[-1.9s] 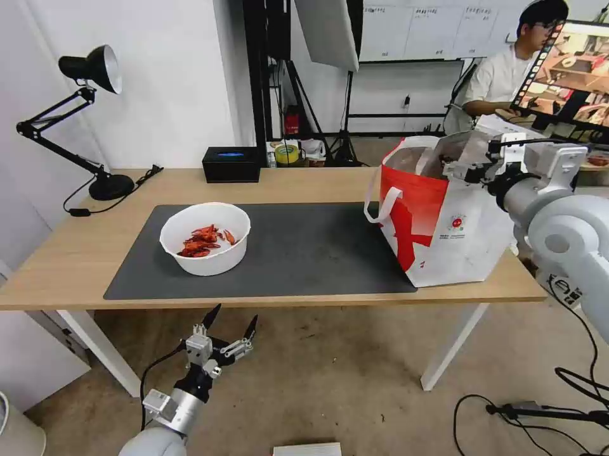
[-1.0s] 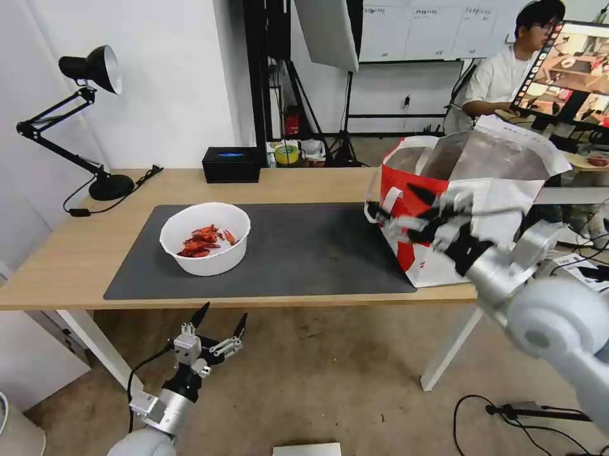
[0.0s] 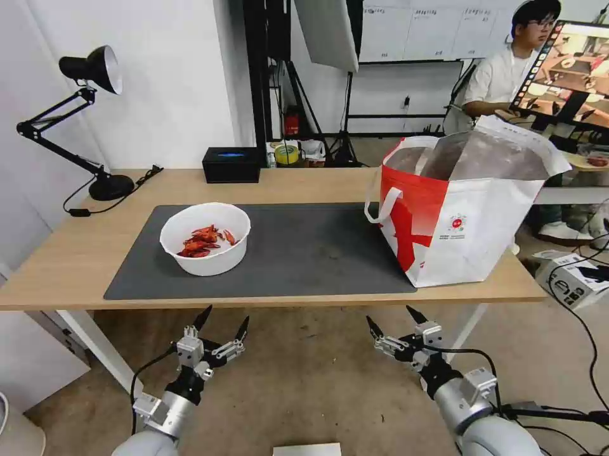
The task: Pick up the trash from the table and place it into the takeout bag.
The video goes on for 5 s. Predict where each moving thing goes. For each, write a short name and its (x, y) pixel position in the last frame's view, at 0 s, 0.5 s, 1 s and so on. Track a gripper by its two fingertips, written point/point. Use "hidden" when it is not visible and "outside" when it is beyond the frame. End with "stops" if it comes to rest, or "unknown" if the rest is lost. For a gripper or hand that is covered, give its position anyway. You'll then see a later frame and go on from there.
white bowl of crayfish shells: (206, 238) (206, 238) (206, 238) (206, 238) (206, 238) (206, 238) (206, 239) (208, 242) (224, 225) (267, 183) (343, 136)
robot's left gripper: (210, 308)/(249, 319) (206, 312)/(245, 322) (154, 241)/(196, 244) (144, 229)/(186, 229) (142, 234)/(181, 232) (148, 249)/(185, 240) (156, 247)/(179, 241) (169, 246)/(172, 245) (188, 228)/(188, 228) (216, 175)/(217, 174) (293, 115)/(293, 115)

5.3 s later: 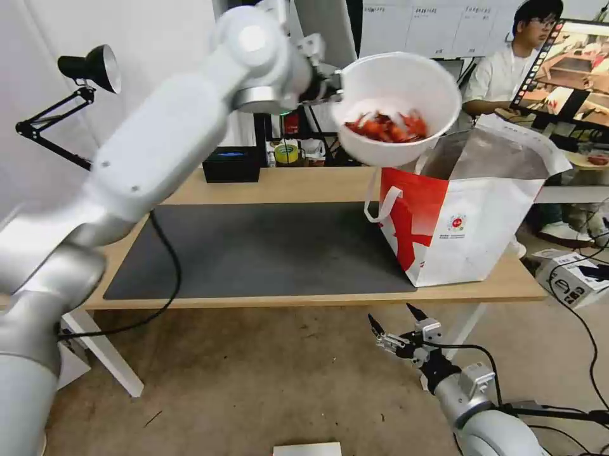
white bowl of crayfish shells: (396, 109) (442, 116) (440, 123) (439, 140) (446, 161) (451, 186) hidden hidden hidden hidden hidden
robot's left gripper: (336, 99)/(336, 99) (384, 104)/(384, 104) (387, 114)/(387, 114) (395, 116)/(395, 116) (396, 142)/(397, 142) (405, 167)/(407, 167) (385, 163)/(414, 166) (363, 154)/(409, 154) (330, 141)/(375, 133) (250, 181)/(286, 176) (198, 220)/(234, 219)

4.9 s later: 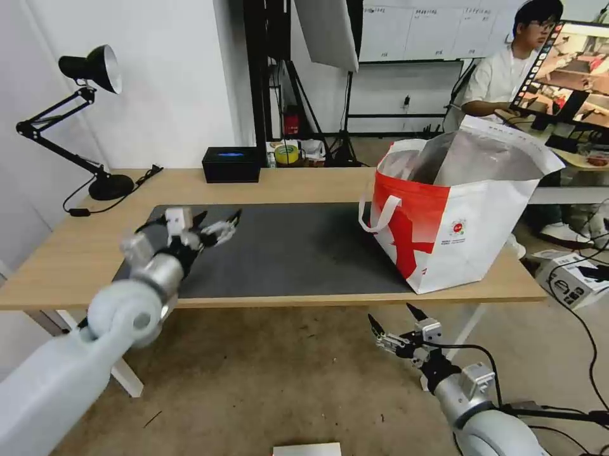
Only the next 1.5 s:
robot's left gripper: (202, 217)/(238, 215) (169, 253)/(208, 251) (163, 298)/(200, 293) (160, 305)/(199, 303)

